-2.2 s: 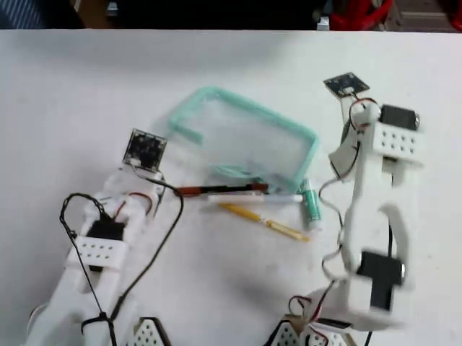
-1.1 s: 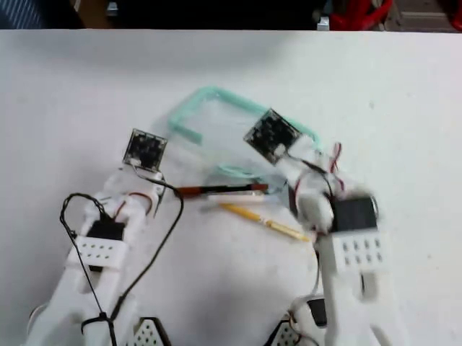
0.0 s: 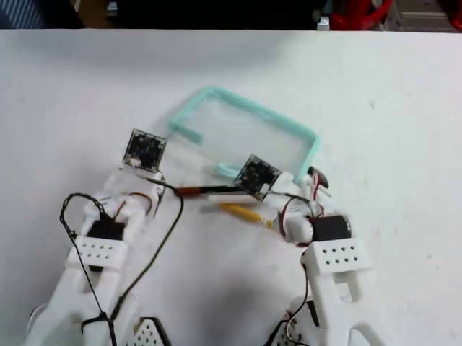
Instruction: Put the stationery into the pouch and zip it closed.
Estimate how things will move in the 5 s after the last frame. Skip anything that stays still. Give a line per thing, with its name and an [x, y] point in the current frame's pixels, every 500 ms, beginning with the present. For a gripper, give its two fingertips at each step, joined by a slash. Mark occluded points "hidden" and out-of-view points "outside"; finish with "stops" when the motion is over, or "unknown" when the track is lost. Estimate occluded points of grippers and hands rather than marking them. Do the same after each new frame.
clear pouch with teal zipper: [243, 138] [243, 138] [243, 138] [242, 137] [240, 136] [239, 134] [244, 128] [251, 122] [248, 118] [227, 119] [190, 123]
left gripper: [149, 160]/[157, 164] [149, 160]/[157, 164] [149, 160]/[157, 164] [149, 160]/[157, 164] [149, 160]/[157, 164] [149, 160]/[157, 164] [144, 161]/[157, 166] [137, 162]/[157, 169] [131, 163]/[157, 172] [136, 162]/[170, 174] [141, 162]/[175, 169]
right gripper: [269, 196]/[309, 168] [267, 195]/[304, 167] [266, 193]/[301, 165] [267, 186]/[296, 162] [269, 175]/[288, 159] [270, 164]/[280, 156] [270, 145]/[277, 139] [269, 124]/[276, 118] [260, 107]/[267, 100] [235, 81]/[243, 74] [195, 92]/[204, 86]

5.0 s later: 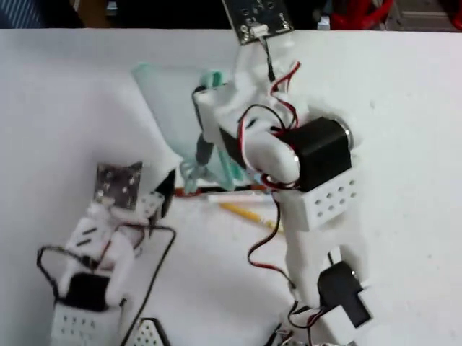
clear pouch with teal zipper: [190, 123] [193, 129] [196, 135] [201, 136] [201, 134] [193, 130] [183, 125] [172, 124] [162, 124] [170, 124] [192, 139]
left gripper: [141, 162]/[175, 169] [154, 170]/[187, 179] [167, 178]/[200, 190] [182, 189]/[213, 207] [190, 188]/[224, 210] [181, 177]/[201, 190] [167, 165]/[176, 172] [154, 167]/[170, 175] [151, 172]/[175, 180] [149, 165]/[155, 168] [149, 162]/[153, 165]
right gripper: [195, 92]/[204, 86] [203, 92]/[212, 86] [211, 91]/[219, 86] [221, 93]/[228, 88] [220, 94]/[227, 90] [207, 100]/[215, 96] [196, 107]/[204, 103] [187, 120]/[195, 115] [175, 133]/[183, 128] [175, 131]/[191, 119] [200, 129]/[237, 99]

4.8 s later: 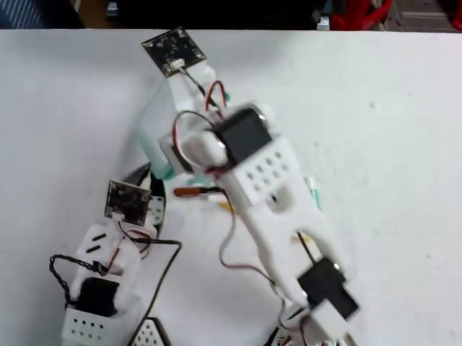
clear pouch with teal zipper: [181, 129] [209, 154] [209, 154] [209, 154] [209, 154] [209, 154] [209, 154] [206, 146] [196, 136] [192, 125] [186, 131]
left gripper: [149, 163]/[154, 166] [148, 161]/[152, 163] [147, 160]/[161, 163] [153, 163]/[173, 167] [163, 167]/[182, 173] [163, 167]/[182, 173] [163, 167]/[182, 173] [163, 167]/[182, 173] [154, 173]/[185, 187] [144, 169]/[186, 188] [137, 152]/[180, 170]
right gripper: [173, 130]/[204, 108] [239, 127]/[288, 84] [266, 167]/[310, 137] [283, 186]/[318, 167] [284, 178]/[307, 163] [281, 171]/[297, 160] [273, 165]/[280, 159] [270, 156]/[276, 149] [243, 129]/[250, 123] [228, 98]/[235, 90] [223, 96]/[230, 89]

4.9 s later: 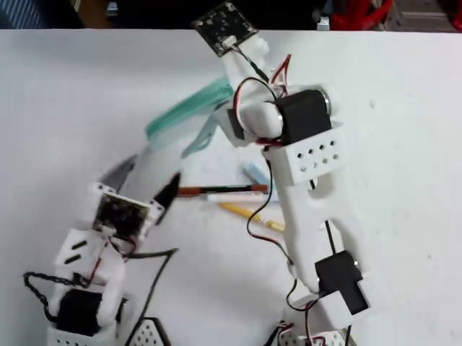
clear pouch with teal zipper: [186, 131] [186, 131] [186, 131] [187, 132] [196, 129] [202, 119] [189, 115] [183, 125] [168, 132] stops
left gripper: [137, 154]/[180, 172] [138, 143]/[182, 163] [138, 133]/[184, 153] [145, 120]/[189, 140] [169, 111]/[196, 123] [186, 110]/[194, 114] [178, 109]/[184, 112] [166, 137]/[175, 138] [149, 148]/[160, 148] stops
right gripper: [223, 96]/[230, 89] [223, 96]/[230, 89] [223, 96]/[230, 89] [222, 99]/[229, 92] [228, 101]/[240, 89] [249, 100]/[272, 81] [280, 107]/[310, 86] [266, 114]/[295, 94] [212, 128]/[250, 84] [186, 108]/[220, 62] [174, 94]/[199, 55]

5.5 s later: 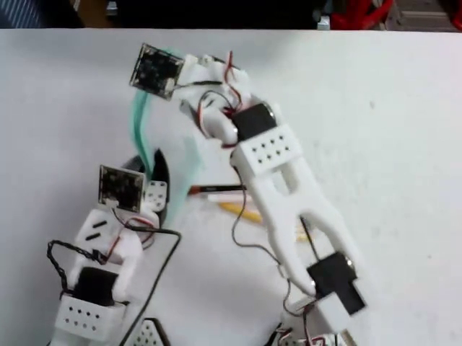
clear pouch with teal zipper: [168, 132] [159, 140] [152, 135] [148, 134] [146, 133] [146, 133] [146, 134] [144, 135] [145, 136] [162, 137] [171, 138]
left gripper: [148, 149]/[159, 149] [141, 151]/[175, 152] [141, 150]/[155, 149] [144, 150]/[153, 149] [145, 150]/[154, 149] [145, 150]/[154, 149] [145, 150]/[154, 149] [143, 150]/[153, 149] [140, 151]/[154, 150] [133, 156]/[164, 152] [147, 158]/[164, 156]
right gripper: [171, 84]/[186, 58] [185, 110]/[195, 102] [187, 122]/[194, 113] [176, 170]/[182, 161] [167, 188]/[197, 153] [162, 126]/[204, 82] [149, 123]/[176, 90] [138, 123]/[159, 102] [145, 119]/[153, 111] [181, 112]/[188, 105] [173, 121]/[181, 113]

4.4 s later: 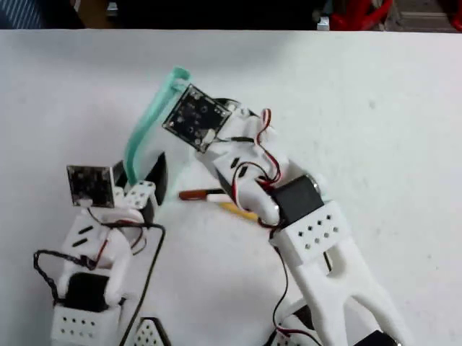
clear pouch with teal zipper: [160, 137] [169, 138] [175, 137] [179, 138] [181, 143] [172, 144] [180, 136] [179, 130] [179, 130] [177, 134] [176, 140]
left gripper: [131, 155]/[164, 151] [144, 158]/[164, 155] [153, 161]/[165, 160] [157, 163]/[168, 165] [160, 161]/[172, 164] [154, 164]/[170, 165] [157, 162]/[170, 165] [155, 164]/[169, 166] [155, 164]/[169, 166] [158, 163]/[171, 165] [161, 161]/[174, 163]
right gripper: [183, 110]/[190, 103] [175, 119]/[182, 111] [162, 148]/[170, 140] [159, 172]/[167, 164] [171, 151]/[178, 143] [162, 150]/[169, 142] [156, 185]/[163, 177] [166, 206]/[200, 173] [171, 174]/[203, 142] [173, 159]/[198, 135] [174, 149]/[190, 134]

